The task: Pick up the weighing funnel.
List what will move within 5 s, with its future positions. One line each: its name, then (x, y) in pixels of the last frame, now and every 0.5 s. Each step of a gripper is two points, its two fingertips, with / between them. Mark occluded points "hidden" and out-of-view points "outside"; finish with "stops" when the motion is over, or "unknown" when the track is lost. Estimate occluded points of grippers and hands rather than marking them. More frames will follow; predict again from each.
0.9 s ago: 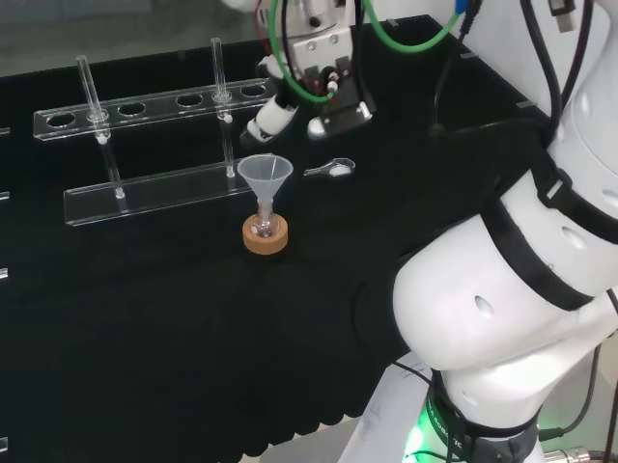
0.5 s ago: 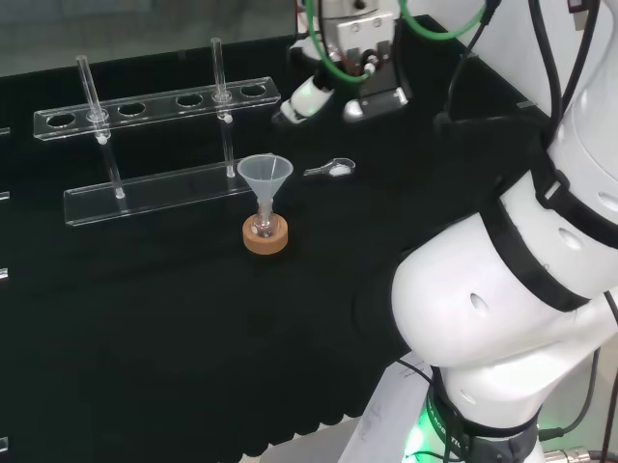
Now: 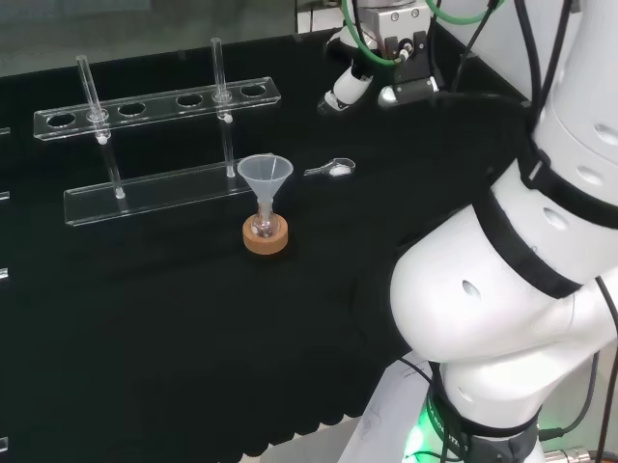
robot gripper: (324, 109)/(327, 54) (335, 119)/(335, 70) (334, 138)/(333, 95) (333, 158)/(331, 117) (334, 171)/(330, 133) (335, 172)/(330, 139) (336, 174)/(331, 141) (339, 176)/(333, 144) (339, 177)/(336, 147) stops

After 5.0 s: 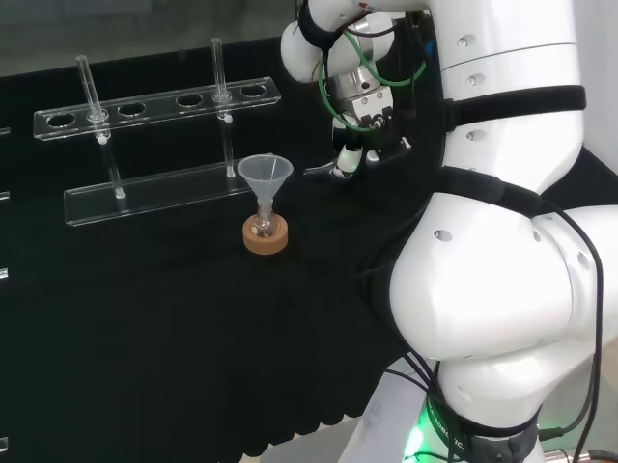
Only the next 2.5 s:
glass weighing funnel with white powder: (331, 168) (331, 168) (333, 168) (330, 154) (333, 140) (338, 127)
robot gripper: (338, 177)/(335, 149) (335, 179)/(332, 150) (337, 179)/(335, 157) (335, 165)/(334, 146) (339, 150)/(338, 131) (345, 139)/(344, 119)

